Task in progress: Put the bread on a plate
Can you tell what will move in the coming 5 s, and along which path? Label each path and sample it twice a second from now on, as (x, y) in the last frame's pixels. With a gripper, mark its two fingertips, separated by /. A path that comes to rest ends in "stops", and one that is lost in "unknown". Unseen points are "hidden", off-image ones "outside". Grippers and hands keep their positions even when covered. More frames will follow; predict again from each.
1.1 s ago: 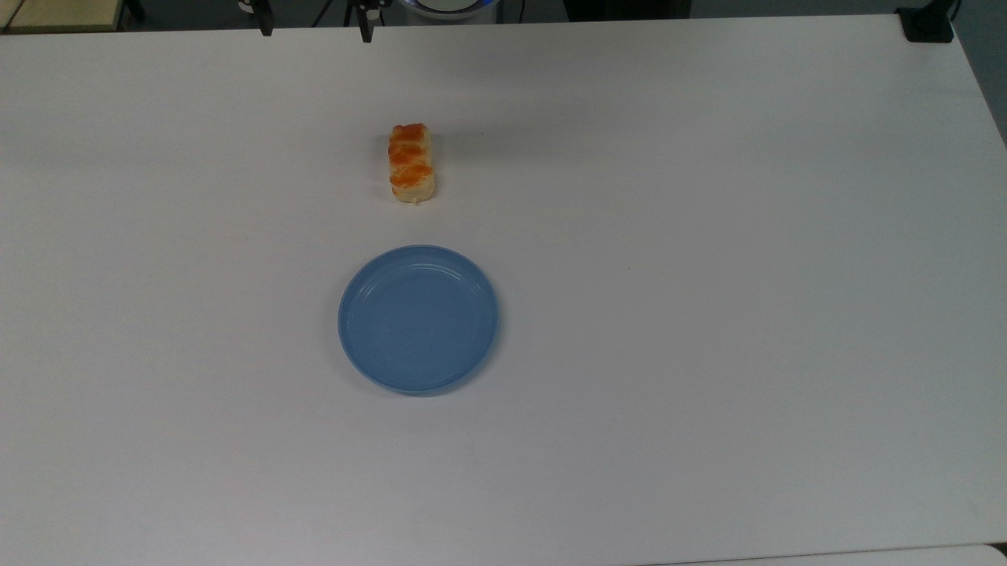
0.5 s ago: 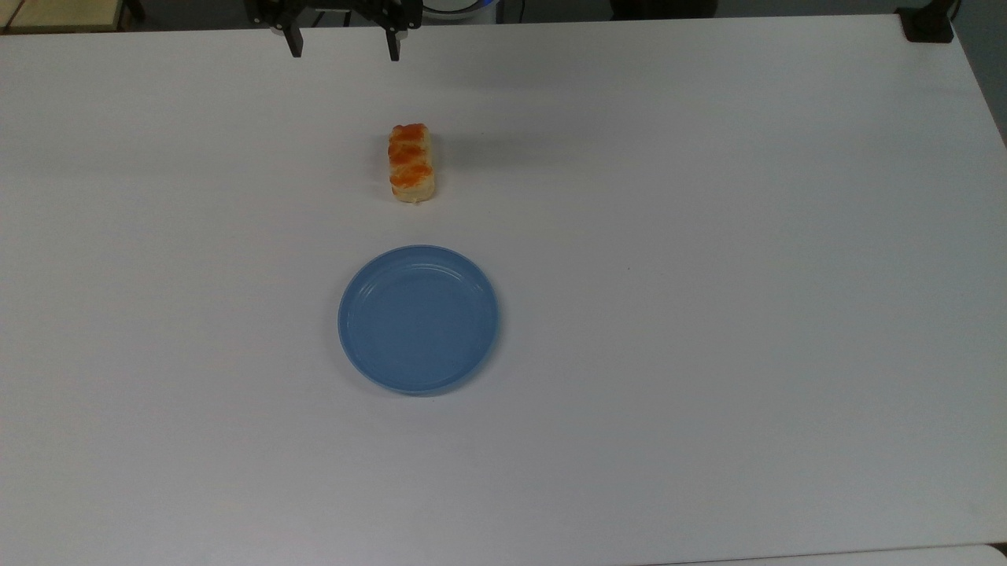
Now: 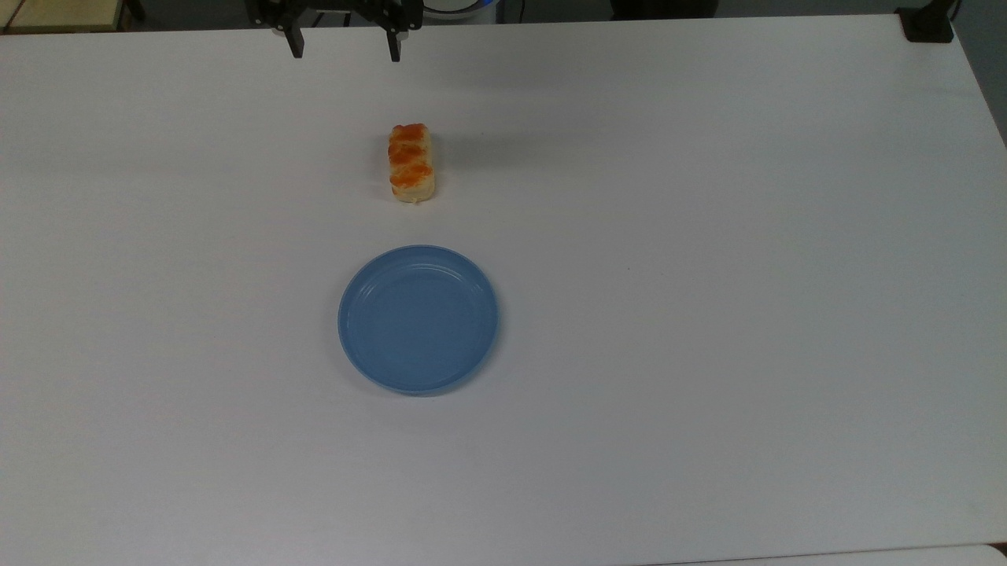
golden bread roll: (412, 164) (412, 164) (412, 164) (412, 165) (411, 167) (410, 180) (418, 237) (424, 301) (426, 327) stops
black two-finger gripper: (297, 57)/(395, 61) (354, 103)/(442, 100) (381, 146)/(457, 139) (383, 157)/(445, 150) (388, 161)/(433, 154) (390, 171)/(426, 165) (399, 226)/(434, 221) (398, 289)/(450, 283) (384, 293)/(464, 289) (359, 173)/(451, 177) (335, 61)/(434, 69)

